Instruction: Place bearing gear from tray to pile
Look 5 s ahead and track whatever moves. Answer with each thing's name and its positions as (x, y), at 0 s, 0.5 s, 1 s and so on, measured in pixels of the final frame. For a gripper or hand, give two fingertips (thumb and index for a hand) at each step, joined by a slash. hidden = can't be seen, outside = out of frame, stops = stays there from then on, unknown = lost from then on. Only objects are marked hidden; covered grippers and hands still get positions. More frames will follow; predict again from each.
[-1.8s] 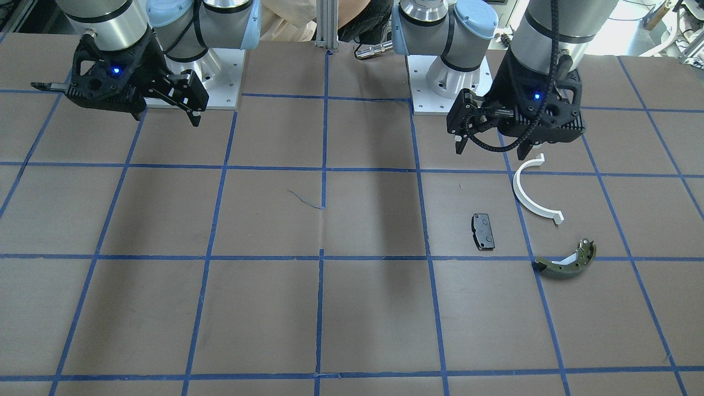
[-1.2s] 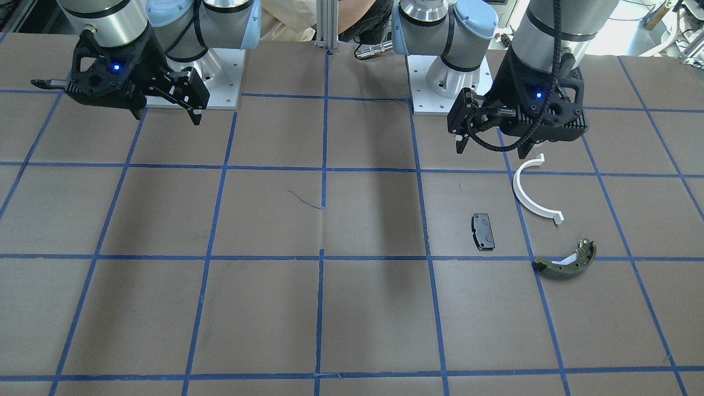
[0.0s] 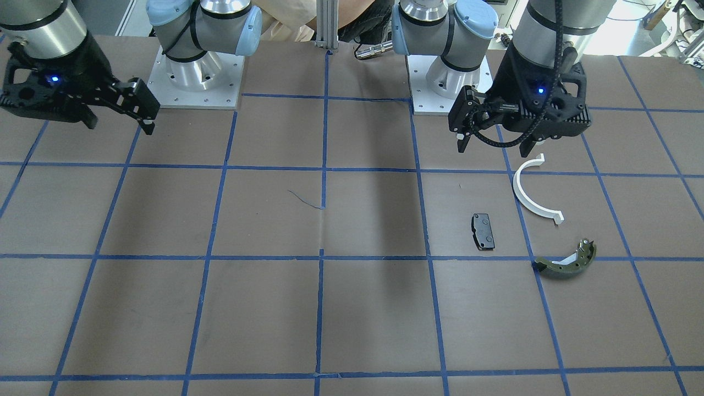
robot's right gripper: (149, 131)/(96, 126) (59, 146)/(7, 145) outside outside outside outside outside outside outside outside outside

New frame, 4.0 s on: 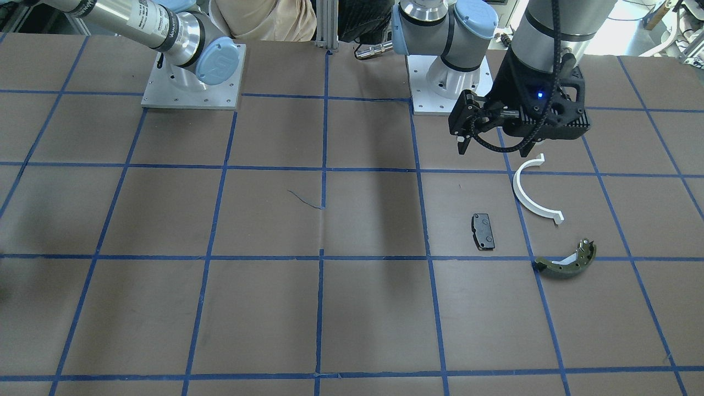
robot's left gripper: (519, 154)/(463, 151) (519, 153)/(463, 151) (519, 153)/(463, 151) (519, 153)/(463, 151) (519, 154)/(463, 151) (519, 153)/(463, 151) (520, 153)/(464, 151) (520, 154)/(464, 151) (516, 164)/(461, 161) (504, 184)/(452, 181) (482, 194)/(436, 192)
robot's right gripper: outside outside outside outside outside (101, 253)/(89, 254) (224, 244)/(212, 243) (304, 231)/(294, 229) (349, 219)/(339, 218) (364, 219)/(345, 216) (332, 227)/(292, 222)

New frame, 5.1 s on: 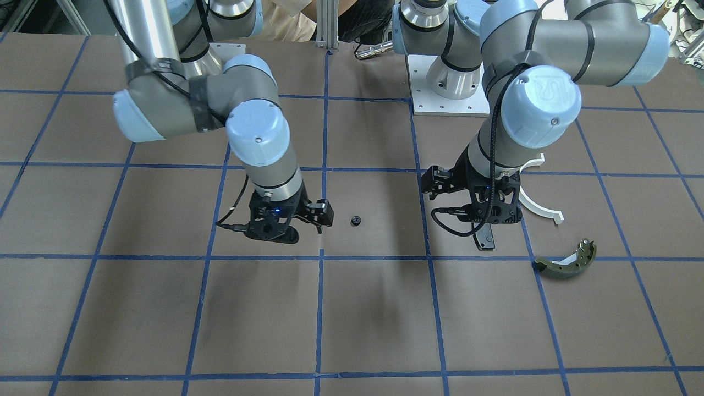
robot's left gripper: (477, 197)/(431, 196) (413, 212)/(372, 213) (379, 215)/(341, 219) (376, 221)/(340, 224) (372, 222)/(345, 225) (365, 224)/(353, 225) (404, 230)/(392, 230) (489, 227)/(476, 226) (519, 209)/(507, 208) (512, 206)/(501, 205) (510, 209)/(499, 209)
robot's right gripper: (317, 228)/(277, 223) (211, 224)/(166, 226) (118, 206)/(71, 220) (35, 194)/outside outside outside outside outside outside outside outside

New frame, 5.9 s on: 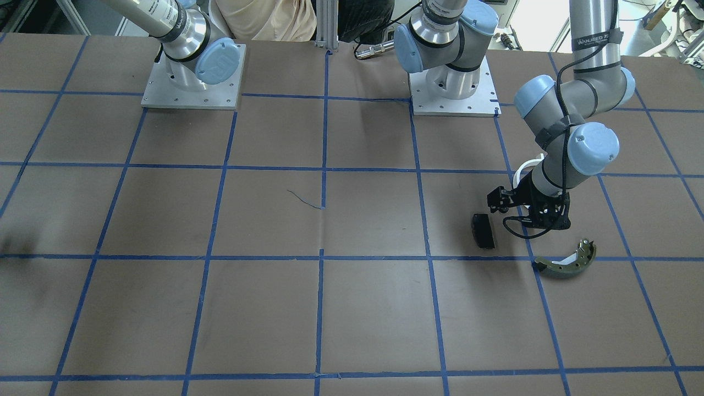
robot's left gripper: (527, 212)/(492, 210) (528, 206)/(489, 202) (514, 181)/(470, 179) (474, 154)/(424, 148) (469, 132)/(417, 125) (470, 132)/(418, 125) (479, 140)/(426, 137) (482, 141)/(430, 139) (476, 149)/(425, 147) (436, 187)/(390, 185) (384, 215)/(345, 215)
robot's right gripper: outside outside (75, 267)/(66, 276) (187, 266)/(178, 274) (271, 248)/(263, 255) (317, 233)/(310, 239) (348, 221)/(341, 227) (363, 217)/(349, 228) (326, 227)/(290, 246) (241, 212)/(197, 222) (198, 161)/(149, 165)

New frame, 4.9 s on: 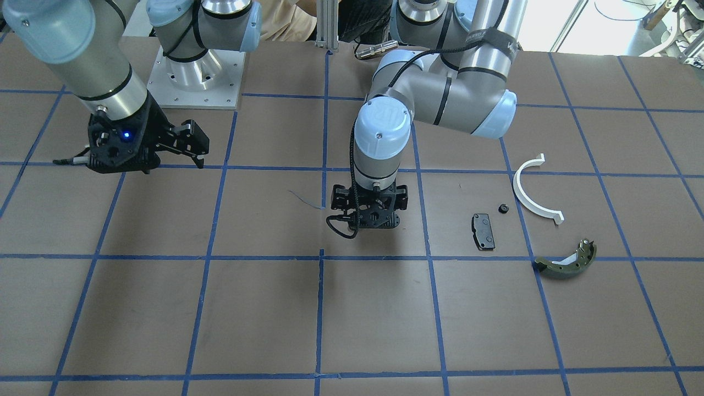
human hand: outside outside outside outside outside (362, 11)/(355, 18) (368, 15)/(362, 24) (375, 20)/(370, 31) outside outside outside
robot's left gripper: (387, 214)/(348, 213) (368, 223)/(331, 222) (367, 225)/(330, 224) (368, 224)/(333, 223) (357, 227)/(345, 227) (373, 235)/(363, 235) (437, 231)/(427, 231) (500, 223)/(490, 222) (513, 223)/(504, 222) (513, 223)/(502, 222) (531, 220)/(495, 217)
robot's right gripper: (201, 165)/(152, 170) (184, 134)/(135, 130) (185, 128)/(136, 122) (192, 129)/(143, 121) (189, 128)/(138, 120) (189, 128)/(138, 119) (189, 125)/(138, 117) (190, 125)/(140, 117) (196, 125)/(146, 118) stops

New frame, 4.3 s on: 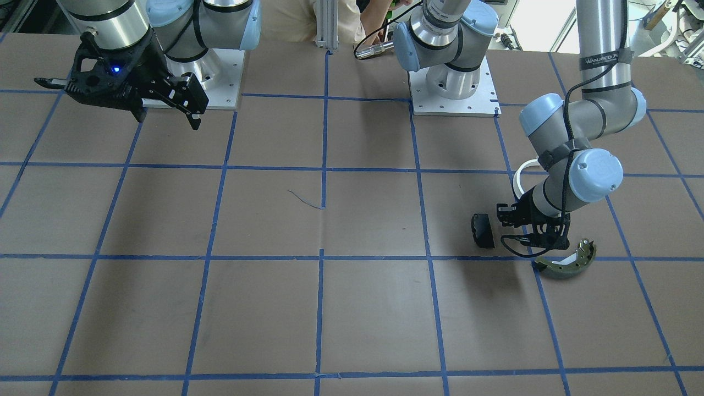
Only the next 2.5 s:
robot's left gripper: (513, 224)/(503, 223) (523, 224)/(496, 221) (540, 207)/(501, 203) (548, 146)/(498, 143) (532, 135)/(478, 132) (501, 159)/(446, 155)

